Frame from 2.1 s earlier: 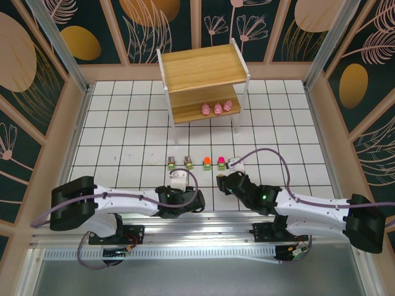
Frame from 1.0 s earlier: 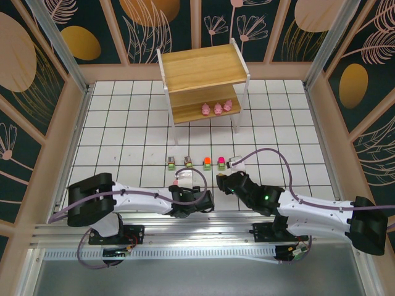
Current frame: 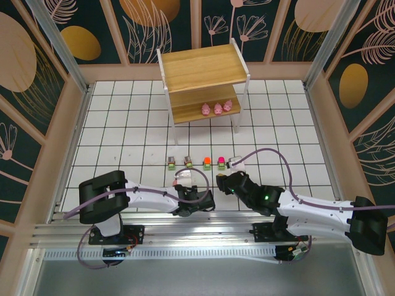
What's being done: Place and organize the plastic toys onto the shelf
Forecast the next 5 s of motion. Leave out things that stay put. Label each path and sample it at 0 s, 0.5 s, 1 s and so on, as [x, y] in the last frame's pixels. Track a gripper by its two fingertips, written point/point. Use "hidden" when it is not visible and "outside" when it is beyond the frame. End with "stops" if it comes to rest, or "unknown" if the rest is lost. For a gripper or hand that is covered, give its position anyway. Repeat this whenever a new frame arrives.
robot's left gripper: [181, 190]/[190, 189] [184, 188]/[192, 188] [186, 188]/[191, 187] [193, 179]/[199, 178] [189, 157]/[195, 156] [187, 133]/[193, 132] [191, 119]/[198, 119] [192, 113]/[198, 113] [191, 112]/[198, 112] stops

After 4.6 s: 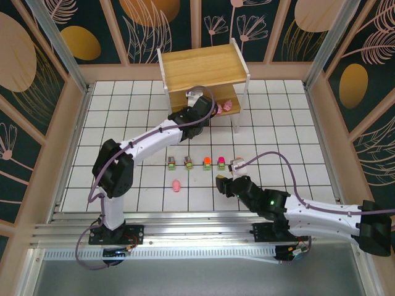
robot's left gripper: [190, 111]/[199, 111] [188, 113]/[198, 113] [190, 119]/[200, 119] [176, 137]/[187, 137] [155, 147]/[170, 146] [147, 152]/[168, 151] [146, 152]/[168, 151] [145, 152]/[167, 150] [146, 152]/[168, 150] [147, 151]/[168, 150] [150, 153]/[171, 152]
robot's right gripper: [219, 176]/[231, 172] [219, 177]/[231, 173] [219, 177]/[231, 173] [204, 183]/[218, 178] [183, 191]/[199, 186] [172, 192]/[189, 186] [168, 189]/[183, 185] [171, 188]/[184, 184] [173, 188]/[182, 185] [176, 187]/[181, 185] [181, 182]/[185, 181]

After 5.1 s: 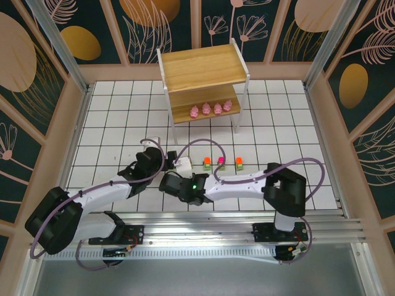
robot's left gripper: [150, 153]/[172, 152] [154, 152]/[175, 153] [158, 152]/[178, 155] [158, 153]/[178, 155] [158, 153]/[178, 156] [158, 154]/[178, 157] [158, 155]/[178, 157] [158, 155]/[178, 157] [158, 155]/[178, 157] [159, 153]/[179, 156] [169, 155]/[189, 161]
robot's right gripper: [181, 179]/[185, 178] [193, 161]/[198, 160] [195, 136]/[200, 136] [187, 121]/[192, 120] [183, 118]/[188, 117] [182, 115]/[187, 114] [180, 114]/[187, 113] [180, 114]/[188, 112] [180, 116]/[189, 114] [191, 127]/[200, 125] [217, 145]/[229, 143]

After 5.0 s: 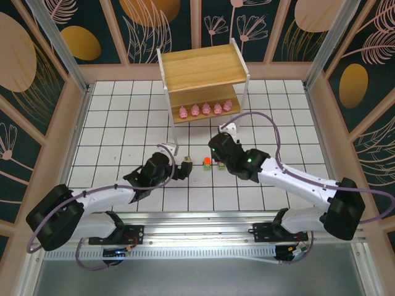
robot's left gripper: [169, 155]/[189, 161] [181, 142]/[202, 150] [186, 147]/[205, 156] stops
robot's right gripper: [216, 144]/[229, 143] [233, 157]/[246, 157] [237, 163]/[250, 164] [235, 164]/[246, 164] [234, 164]/[244, 164] [235, 168]/[244, 167] [236, 167]/[243, 167] [237, 167]/[242, 166] [237, 162]/[242, 162] [234, 144]/[239, 144] [229, 115]/[235, 115]

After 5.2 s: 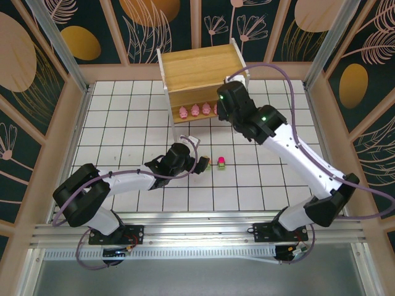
robot's left gripper: [186, 147]/[205, 157] [184, 144]/[204, 153] [184, 144]/[204, 153] [184, 144]/[204, 153] [184, 144]/[204, 153] [184, 144]/[204, 153] [184, 144]/[204, 153] [183, 143]/[203, 152] [176, 141]/[197, 148] [167, 147]/[188, 153] [157, 157]/[178, 163]
robot's right gripper: [225, 103]/[231, 102] [218, 80]/[224, 79] [231, 72]/[237, 71] [233, 72]/[238, 72] [231, 74]/[238, 73] [230, 74]/[239, 73] [231, 71]/[243, 70] [226, 78]/[238, 76] [220, 113]/[232, 111] [219, 143]/[230, 141] [216, 154]/[227, 153]

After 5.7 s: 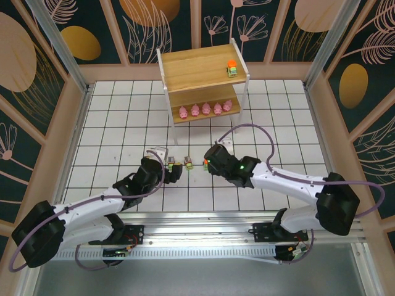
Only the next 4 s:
robot's right gripper: [213, 162]/[223, 161] [216, 163]/[228, 163] [216, 163]/[227, 163] [217, 166]/[227, 166] [218, 167]/[226, 167] [220, 165]/[225, 165] [221, 165]/[225, 164] [221, 154]/[226, 153] [219, 136]/[224, 136]

